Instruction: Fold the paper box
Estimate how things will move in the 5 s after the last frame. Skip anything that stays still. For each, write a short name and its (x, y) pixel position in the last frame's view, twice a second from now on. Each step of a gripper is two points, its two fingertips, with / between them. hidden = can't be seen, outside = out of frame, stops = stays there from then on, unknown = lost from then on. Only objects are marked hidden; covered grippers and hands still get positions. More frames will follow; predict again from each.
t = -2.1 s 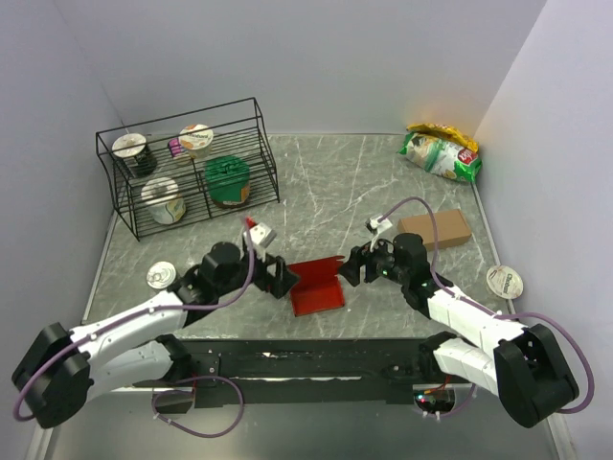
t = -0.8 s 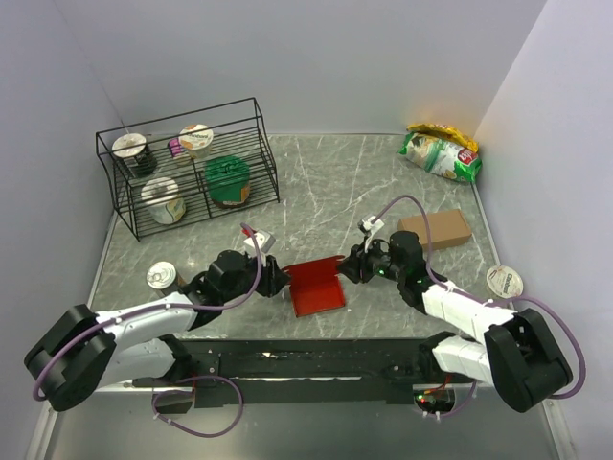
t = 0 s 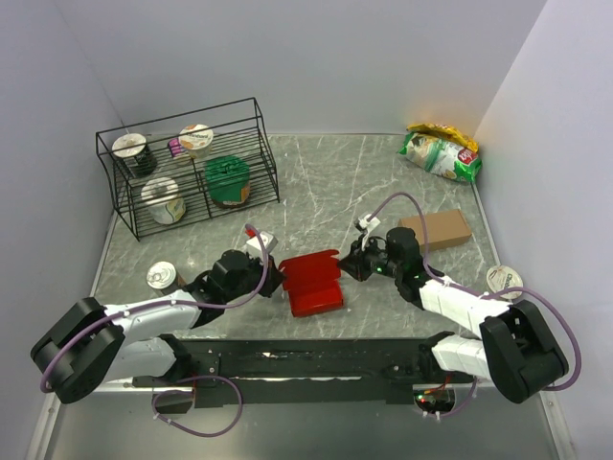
red paper box: (312, 284) (312, 280) (312, 277) (314, 274) (318, 278) (319, 281) (320, 278) (318, 274) (315, 274) (320, 271) (332, 265)
robot's left gripper: (285, 276)/(285, 276) (286, 272)/(286, 272) (286, 269)/(286, 269) (290, 261)/(290, 261) (293, 266)/(293, 266) (295, 269)/(295, 269) (296, 269)/(296, 269) (294, 253)/(294, 253) (292, 260)/(292, 260) (304, 268)/(304, 268) (310, 271)/(310, 271)
robot's right gripper: (336, 263)/(336, 263) (334, 264)/(334, 264) (332, 264)/(332, 264) (334, 261)/(334, 261) (337, 265)/(337, 265) (338, 270)/(338, 270) (339, 270)/(339, 270) (335, 259)/(335, 259) (333, 263)/(333, 263) (327, 281)/(327, 281) (318, 287)/(329, 281)

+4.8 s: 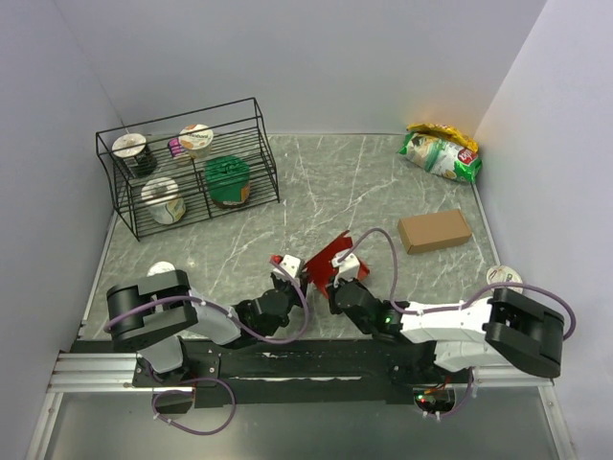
red paper box: (335, 265) (325, 263) (323, 266) (324, 265) (324, 264) (324, 264) (323, 265) (323, 265) (323, 265) stops
robot's left gripper: (310, 273)/(310, 273) (300, 254)/(300, 254) (299, 255)/(299, 255) (299, 254)/(299, 254) (299, 254)/(299, 254) (298, 254)/(298, 254) (297, 254)/(297, 254) (297, 255)/(297, 255) (297, 255)/(297, 255) (296, 255)/(296, 255) (295, 251)/(295, 251)
robot's right gripper: (326, 287)/(326, 287) (334, 256)/(358, 246) (338, 253)/(352, 244) (342, 248)/(348, 243) (342, 244)/(358, 232) (343, 236)/(354, 227) (343, 246)/(360, 232) (345, 246)/(356, 236) (346, 242)/(350, 238) (344, 244)/(344, 244) (342, 246)/(342, 246)

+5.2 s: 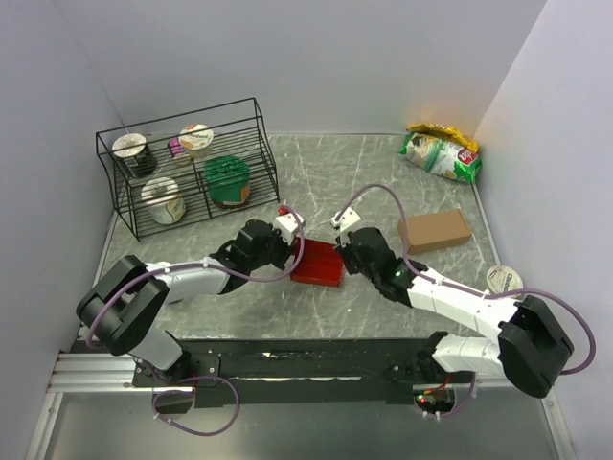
red paper box: (317, 263) (313, 267) (312, 270) (320, 275) (323, 274) (323, 274) (322, 274) (322, 273) stops
robot's left gripper: (297, 248)/(297, 248) (298, 248)/(298, 248) (295, 256)/(295, 256) (301, 263)/(301, 263) (304, 262)/(304, 262) (304, 262)/(304, 262) (303, 263)/(303, 263) (301, 263)/(301, 263) stops
robot's right gripper: (343, 251)/(343, 251) (339, 260)/(339, 260) (337, 260)/(337, 260) (326, 269)/(350, 258) (330, 287)/(355, 274) (334, 280)/(354, 269) (337, 275)/(349, 270) (338, 267)/(344, 265) (338, 265)/(342, 264) (334, 261)/(338, 260) (334, 262)/(337, 261)

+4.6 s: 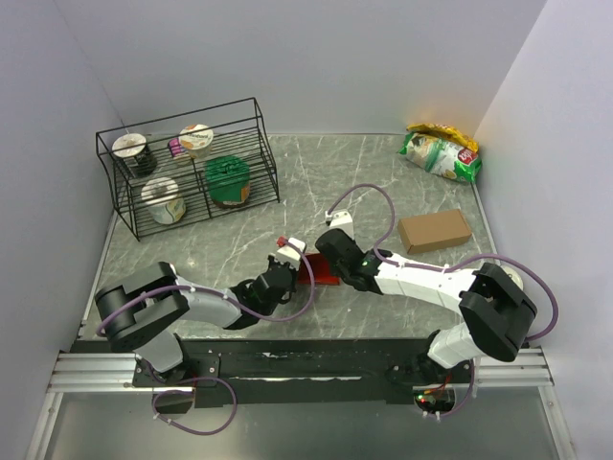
red paper box: (318, 269) (318, 270) (317, 269) (316, 268) (317, 268) (318, 268) (319, 268) (315, 268) (308, 264) stops
robot's left gripper: (296, 263)/(296, 263) (297, 263)/(297, 263) (297, 263)/(297, 263) (296, 262)/(296, 262) (295, 262)/(295, 262) (298, 267)/(298, 267) (303, 266)/(303, 266) (299, 274)/(321, 290) (277, 269)/(302, 285) (269, 246)/(293, 246) (278, 250)/(296, 249)
robot's right gripper: (334, 261)/(337, 260) (335, 263)/(338, 262) (334, 261)/(337, 261) (331, 260)/(334, 260) (330, 261)/(333, 261) (333, 258)/(336, 257) (342, 263)/(343, 263) (337, 270)/(337, 270) (334, 270)/(334, 270) stops

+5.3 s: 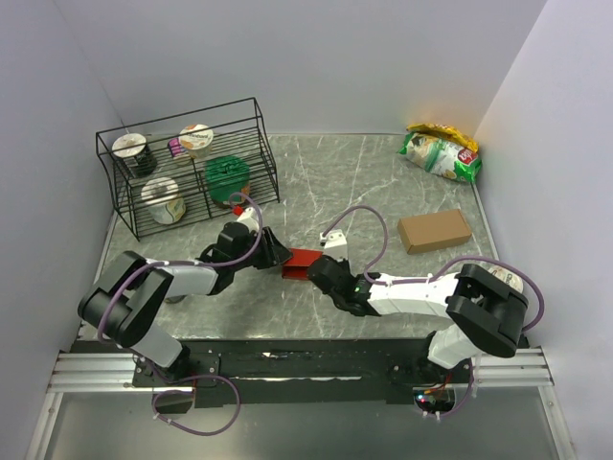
robot's left gripper: (283, 255)/(292, 254) (284, 255)/(291, 254) (286, 253)/(292, 253) (289, 253)/(297, 254) (288, 254)/(296, 255) (277, 259)/(295, 259) (282, 269)/(289, 269) (279, 264)/(292, 266) (256, 247)/(277, 248) (253, 258)/(274, 258) (259, 263)/(277, 264)
robot's right gripper: (328, 273)/(330, 273) (308, 287)/(336, 276) (299, 299)/(325, 281) (318, 265)/(339, 271) (328, 275)/(339, 280) (328, 275)/(330, 276) (330, 273)/(333, 274) (323, 269)/(349, 260) (297, 268)/(312, 244) (297, 275)/(307, 248) (296, 267)/(307, 243)

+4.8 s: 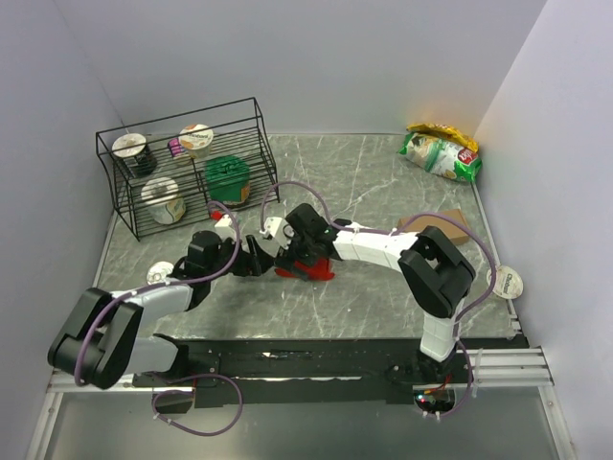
red paper box: (307, 263) (313, 251) (317, 246) (319, 243) stops
robot's left gripper: (257, 258)/(275, 260) (261, 258)/(278, 260) (260, 257)/(279, 259) (261, 257)/(279, 259) (261, 257)/(279, 260) (261, 259)/(279, 261) (263, 260)/(280, 262) (278, 232)/(292, 236) (291, 237)/(298, 242) (295, 232)/(299, 235) (299, 233)/(301, 234)
robot's right gripper: (295, 273)/(305, 246) (301, 259)/(310, 241) (295, 256)/(310, 230) (306, 242)/(321, 220) (307, 249)/(321, 227) (309, 249)/(323, 226) (309, 247)/(323, 224) (308, 245)/(323, 223) stops

